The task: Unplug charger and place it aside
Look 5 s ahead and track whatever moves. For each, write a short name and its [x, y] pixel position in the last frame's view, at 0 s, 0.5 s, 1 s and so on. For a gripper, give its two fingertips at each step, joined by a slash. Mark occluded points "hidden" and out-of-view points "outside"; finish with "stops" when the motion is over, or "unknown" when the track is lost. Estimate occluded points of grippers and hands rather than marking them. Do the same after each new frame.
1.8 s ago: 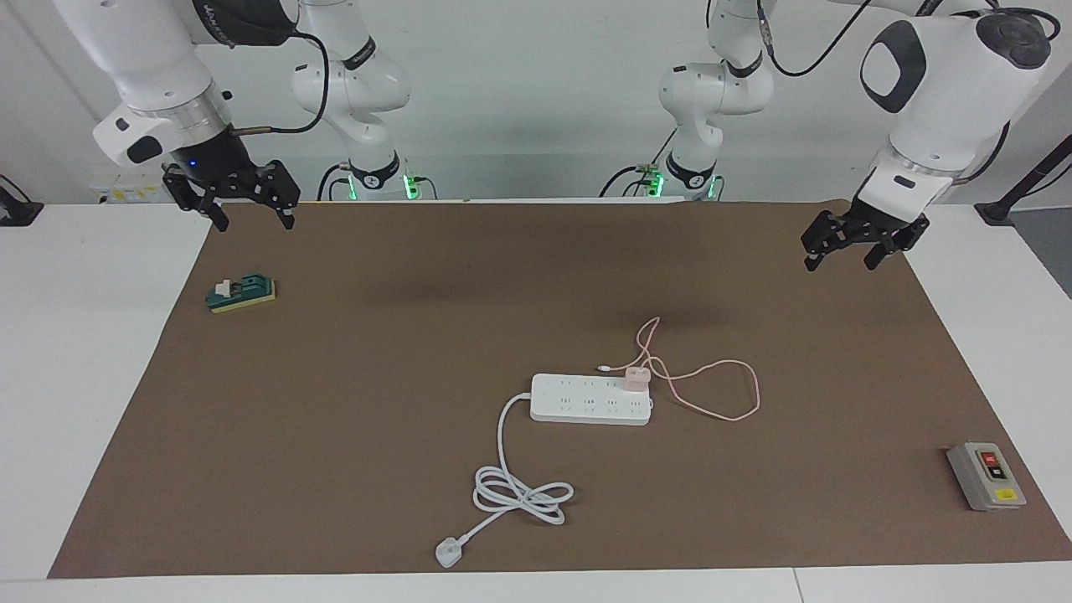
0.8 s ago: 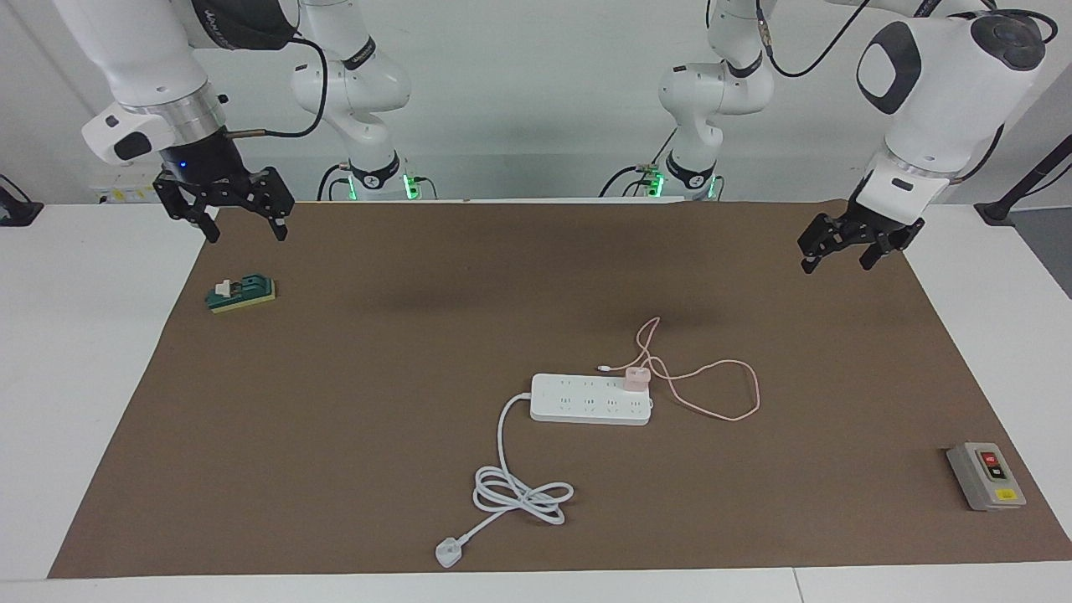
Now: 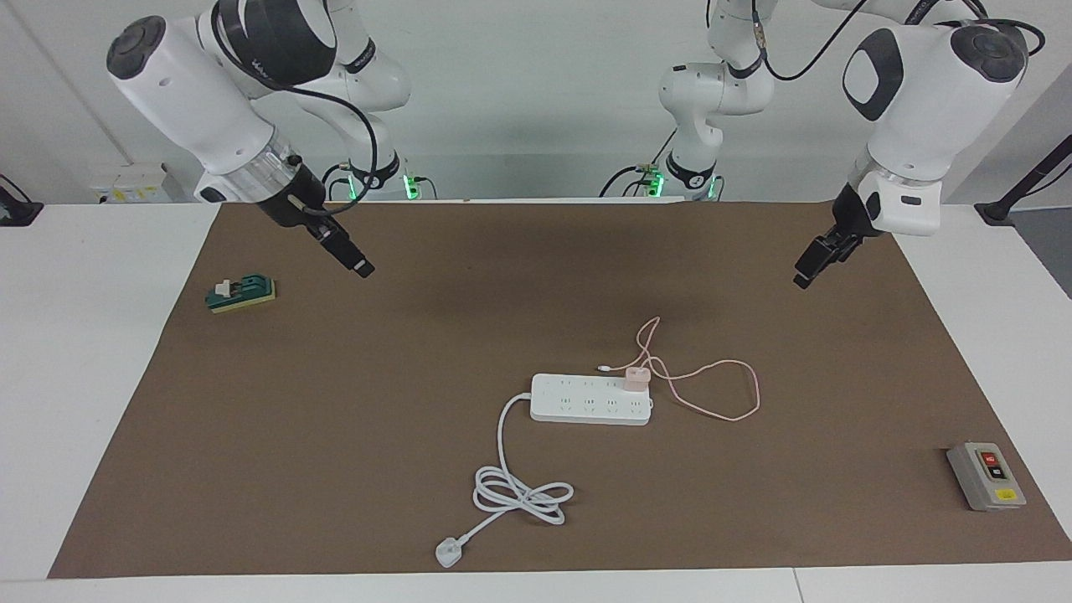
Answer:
robot's left gripper: [805, 283]/[839, 258] [803, 296]/[816, 258] [756, 327]/[750, 281] [693, 374]/[688, 328] [660, 403]/[658, 358] [666, 409]/[662, 364] [650, 410]/[647, 365] [642, 407]/[640, 362] stops
robot's right gripper: [346, 244]/[369, 273] [421, 271]/[431, 313] [477, 315]/[479, 360] [512, 346]/[516, 390] [542, 354]/[549, 395] [548, 368]/[553, 409] [546, 370]/[553, 409] [543, 374]/[550, 414] stops

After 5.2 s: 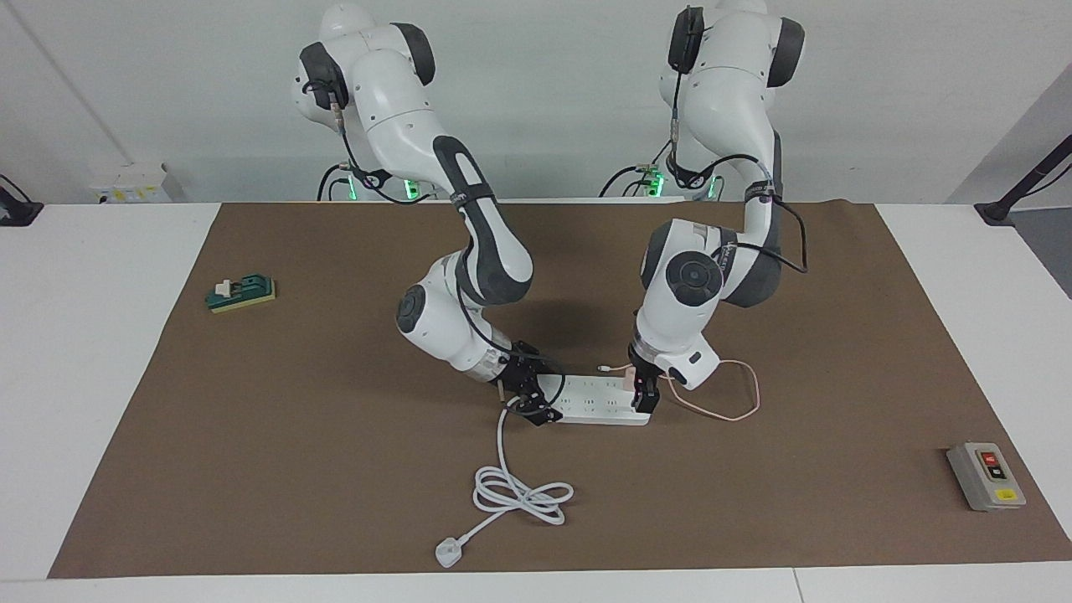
pink charger with cable: [637, 377] [637, 377] [637, 377] [637, 377] [637, 377] [637, 377] [640, 375] [655, 363] [684, 355] [735, 335] [777, 320]
robot's left gripper: [639, 405]/[636, 360] [639, 404]/[636, 360] [637, 399]/[635, 367] [635, 391]/[635, 377] [635, 391]/[635, 377] [635, 391]/[635, 377] [636, 389]/[636, 374] [661, 374]/[661, 358] [675, 373]/[677, 358] [741, 344]/[750, 331] [768, 327]/[779, 317]

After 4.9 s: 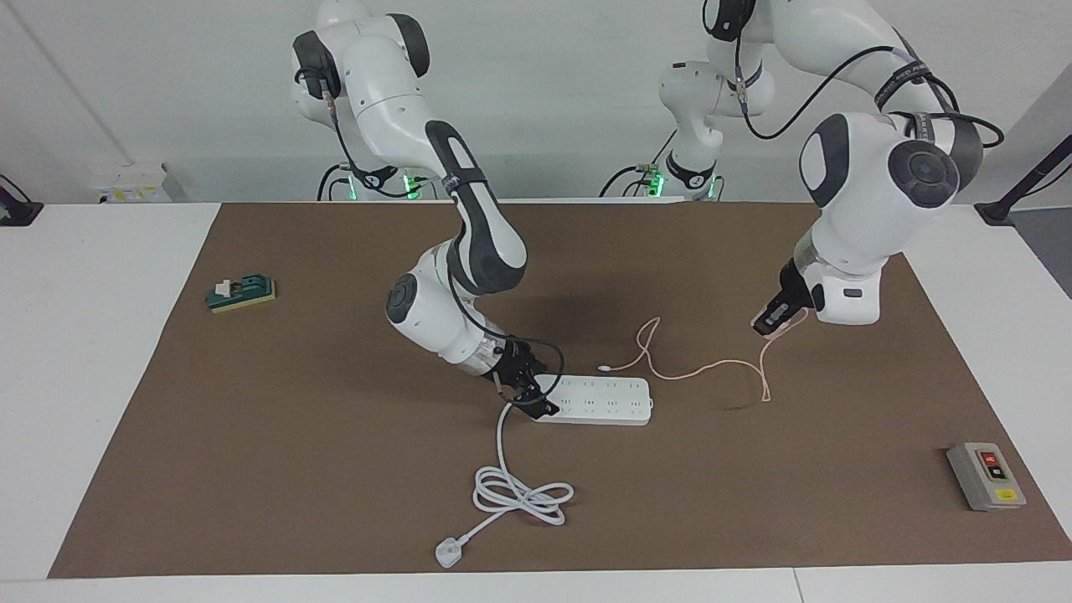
pink charger with cable: [766, 322] [841, 308] [876, 304] [885, 309] [847, 321] [817, 325] [800, 320] [794, 318] [792, 325] stops
robot's left gripper: [764, 329]/[775, 318] [834, 308]/[845, 302] [887, 290]/[898, 291] [879, 305]/[887, 307] [841, 325]/[848, 327] [810, 323]/[816, 328] [791, 319]/[795, 327] [789, 316]/[793, 323] [790, 320]/[795, 328] [803, 309]/[821, 330] [885, 273]/[916, 286]
robot's right gripper: [541, 375]/[552, 412] [485, 389]/[496, 425] [409, 353]/[434, 383] [283, 319]/[322, 337] [265, 268]/[314, 283] [244, 238]/[300, 246] [248, 254]/[304, 263] [204, 255]/[261, 262] [197, 257]/[256, 261] stops

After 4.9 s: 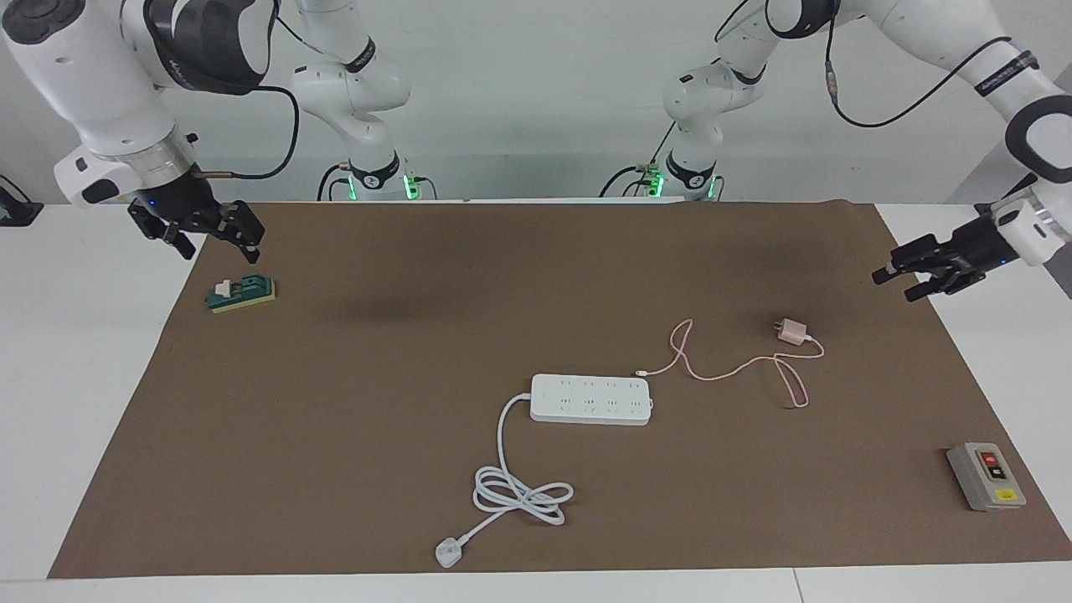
robot's left gripper: [876, 280]/[906, 296] [900, 234]/[941, 227] [857, 247]/[905, 239] [793, 257]/[845, 256] [789, 255]/[844, 255] [803, 261]/[857, 259] stops

